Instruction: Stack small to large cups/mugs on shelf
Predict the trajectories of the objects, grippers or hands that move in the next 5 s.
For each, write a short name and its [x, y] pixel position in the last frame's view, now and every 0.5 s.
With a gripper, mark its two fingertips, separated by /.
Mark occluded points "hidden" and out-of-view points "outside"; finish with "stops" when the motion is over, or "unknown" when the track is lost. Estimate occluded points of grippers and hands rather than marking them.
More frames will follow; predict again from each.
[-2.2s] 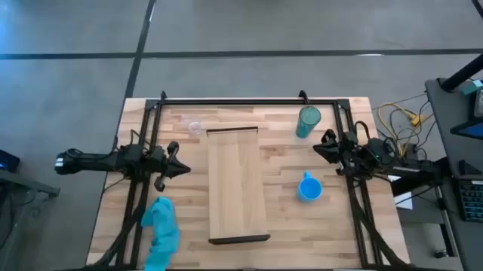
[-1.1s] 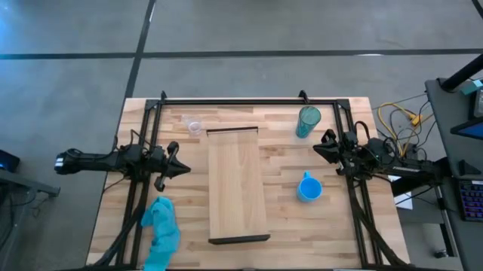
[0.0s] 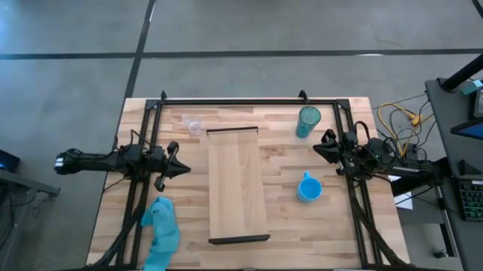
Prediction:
robot's left gripper: [189, 170]/[189, 170] [189, 170]/[189, 170] [175, 159]/[174, 159] [163, 146]/[163, 146] [161, 139]/[161, 139] [169, 133]/[168, 136] [168, 129]/[166, 136] [163, 127]/[161, 133] [164, 127]/[161, 133] [165, 128]/[162, 133] [175, 132]/[172, 137]
robot's right gripper: [313, 148]/[313, 147] [314, 148]/[313, 147] [325, 136]/[325, 135] [322, 129]/[322, 127] [311, 124]/[311, 123] [314, 137]/[314, 135] [311, 132]/[311, 131] [320, 135]/[320, 133] [316, 130]/[315, 124] [311, 125]/[312, 121] [308, 125]/[308, 121]

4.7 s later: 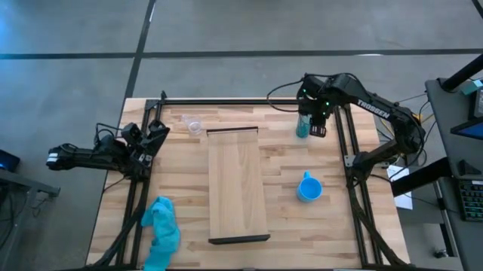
teal translucent tumbler: [308, 122] [308, 122] [308, 122] [308, 122] [304, 121] [290, 122] [277, 124] [263, 125] [250, 126] [252, 129] [250, 131]
robot's left gripper: [168, 129]/[165, 135] [176, 132]/[173, 138] [176, 132]/[173, 137] [174, 131]/[171, 137] [174, 132]/[172, 137] [174, 132]/[172, 137] [174, 132]/[172, 137] [175, 132]/[172, 137] [176, 132]/[173, 137] [180, 134]/[177, 139] [182, 135]/[179, 140]
robot's right gripper: [311, 125]/[311, 121] [306, 124]/[306, 120] [303, 125]/[304, 121] [301, 126]/[302, 123] [302, 123]/[302, 123] [297, 114]/[297, 113] [282, 114]/[282, 114] [273, 136]/[273, 136] [256, 132]/[256, 131] [258, 135]/[258, 135] [254, 139]/[254, 139]

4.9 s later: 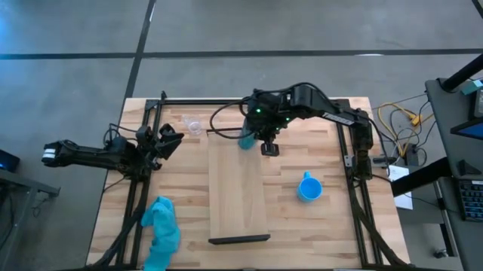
teal translucent tumbler: [251, 131] [249, 131] [246, 131] [244, 131] [243, 131] stops
robot's right gripper: [255, 139]/[255, 139] [255, 140]/[255, 138] [250, 139]/[249, 135] [239, 135]/[239, 132] [236, 125]/[236, 123] [237, 124]/[237, 124] [233, 125]/[233, 125] [228, 125]/[228, 125] [229, 123]/[229, 123] [270, 137]/[270, 137] [292, 167]/[291, 163]

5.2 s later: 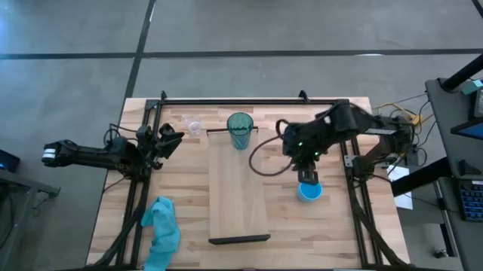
blue mug: [309, 188] [309, 188] [309, 188] [308, 188] [306, 187] [305, 187] [305, 187] [305, 187] [305, 187] [302, 182] [295, 174]
robot's right gripper: [293, 170]/[293, 164] [306, 180]/[309, 175] [320, 181]/[321, 177] [317, 184]/[318, 180] [313, 183]/[314, 180] [305, 190]/[306, 187] [302, 196]/[302, 193] [297, 196]/[298, 193] [297, 195]/[298, 192] [297, 194]/[297, 193] [298, 173]/[298, 173]

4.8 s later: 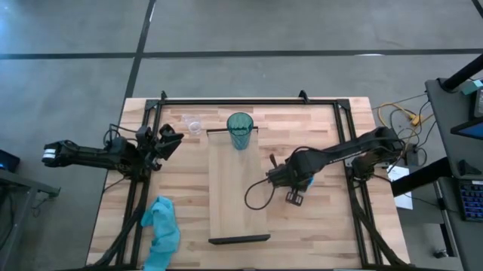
blue mug: [301, 178] [285, 169] [268, 159] [253, 152] [246, 166] stops
robot's right gripper: [299, 186]/[299, 186] [286, 158]/[286, 158] [274, 159]/[274, 159] [266, 164]/[266, 164] [260, 173]/[260, 173] [258, 173]/[258, 173] [259, 173]/[259, 173] [259, 173]/[259, 173] [259, 170]/[259, 170] [259, 171]/[259, 170] [258, 172]/[255, 168]

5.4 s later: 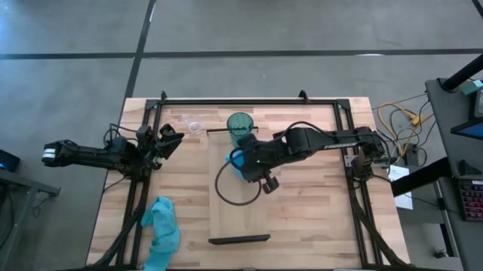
robot's left gripper: [183, 135]/[180, 139] [183, 135]/[180, 139] [184, 136]/[181, 141] [184, 135]/[181, 140] [193, 133]/[193, 138] [182, 124]/[185, 131] [187, 131]/[189, 137] [193, 128]/[194, 134] [197, 122]/[197, 128] [198, 121]/[198, 126] [197, 123]/[197, 124]
robot's right gripper: [245, 172]/[243, 168] [244, 168]/[244, 167] [238, 171]/[238, 171] [234, 164]/[234, 164] [249, 135]/[249, 135] [263, 131]/[263, 131] [263, 131]/[263, 131] [263, 137]/[263, 137] [264, 139]/[264, 139] stops

